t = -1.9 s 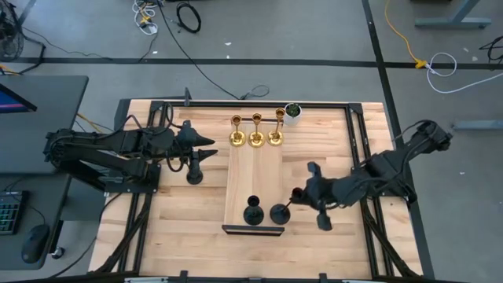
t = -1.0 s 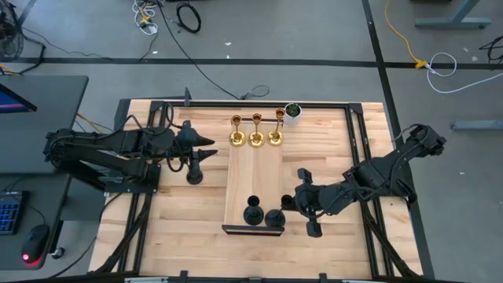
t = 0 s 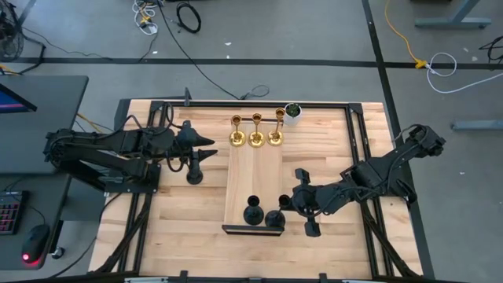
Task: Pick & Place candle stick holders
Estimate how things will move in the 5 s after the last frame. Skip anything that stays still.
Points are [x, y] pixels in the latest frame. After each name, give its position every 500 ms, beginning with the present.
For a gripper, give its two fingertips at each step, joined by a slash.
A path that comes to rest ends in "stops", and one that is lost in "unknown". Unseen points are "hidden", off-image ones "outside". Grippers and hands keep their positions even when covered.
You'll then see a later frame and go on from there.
robot's left gripper: [216, 142]/[217, 150] [216, 142]/[217, 150] [216, 143]/[217, 151] [216, 145]/[217, 153] [216, 145]/[217, 153] [199, 142]/[202, 149] [183, 149]/[187, 155] [184, 156]/[186, 163] stops
robot's right gripper: [281, 208]/[281, 208] [282, 207]/[282, 207] [281, 208]/[281, 208] [281, 211]/[280, 208] [282, 213]/[281, 205] [291, 209]/[290, 202] [299, 198]/[300, 190] stops

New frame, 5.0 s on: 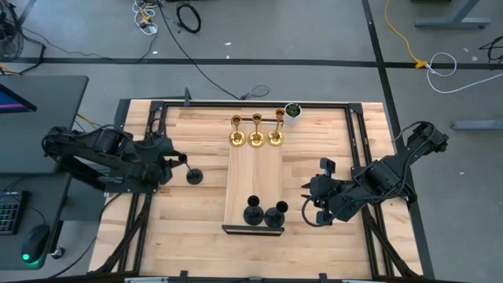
black candlestick holder: [192, 171] [192, 171] [192, 171] [192, 171] [192, 170] [192, 170] [191, 171] [191, 171] [189, 169] [196, 176] [204, 188]
robot's left gripper: [181, 155]/[183, 162] [180, 158]/[182, 166] [177, 159]/[178, 166] [180, 159]/[182, 166] [188, 167]/[190, 174] [189, 161]/[192, 168] [187, 162]/[190, 168] [190, 158]/[193, 165] [192, 161]/[192, 161] [196, 165]/[197, 166] [201, 173]/[201, 174]

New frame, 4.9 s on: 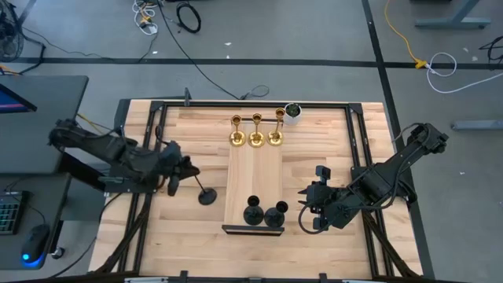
black candlestick holder: [200, 185] [220, 202] [230, 211] stops
robot's left gripper: [200, 171]/[200, 171] [221, 191]/[221, 192] [235, 204]/[235, 205] [238, 205]/[237, 206] [238, 208]/[238, 209] [239, 207]/[239, 210] [242, 205]/[242, 209] [241, 206]/[241, 209] [240, 207]/[240, 210] [243, 205]/[242, 212] [237, 204]/[233, 219]

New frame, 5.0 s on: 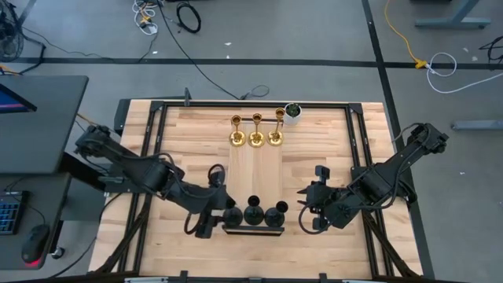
robot's left gripper: [237, 204]/[233, 219] [213, 169]/[214, 184] [195, 155]/[199, 168] [200, 164]/[201, 177] [204, 171]/[203, 184] [207, 164]/[205, 174] [201, 158]/[199, 169] [190, 154]/[187, 165] [197, 164]/[195, 174] stops
robot's right gripper: [297, 201]/[298, 194] [301, 186]/[302, 179] [308, 167]/[309, 160] [313, 157]/[313, 152] [309, 162]/[309, 157] stops

